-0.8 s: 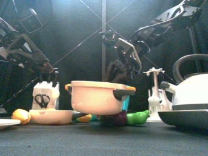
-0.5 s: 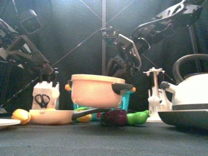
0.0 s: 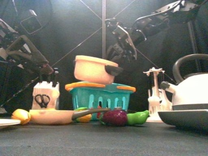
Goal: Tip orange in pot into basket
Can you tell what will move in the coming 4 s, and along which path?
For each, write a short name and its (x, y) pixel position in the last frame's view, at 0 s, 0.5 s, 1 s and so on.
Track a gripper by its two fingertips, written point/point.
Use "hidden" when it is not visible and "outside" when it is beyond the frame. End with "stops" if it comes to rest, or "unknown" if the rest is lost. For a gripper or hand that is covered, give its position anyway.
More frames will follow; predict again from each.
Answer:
peach toy pot: (96, 70) (91, 61) (93, 69) (99, 77) (102, 76) (105, 77) (105, 75) (103, 71) (103, 71)
toy orange: hidden hidden (95, 74) (100, 80) (102, 81) (106, 83) (106, 81) (103, 76) (109, 109)
right gripper: (105, 66)/(107, 65) (98, 59)/(101, 59) (98, 65)/(101, 66) (104, 71)/(106, 71) (105, 69)/(107, 69) (107, 69)/(110, 72) (107, 68)/(111, 71) (105, 67)/(110, 69) (105, 67)/(110, 70)

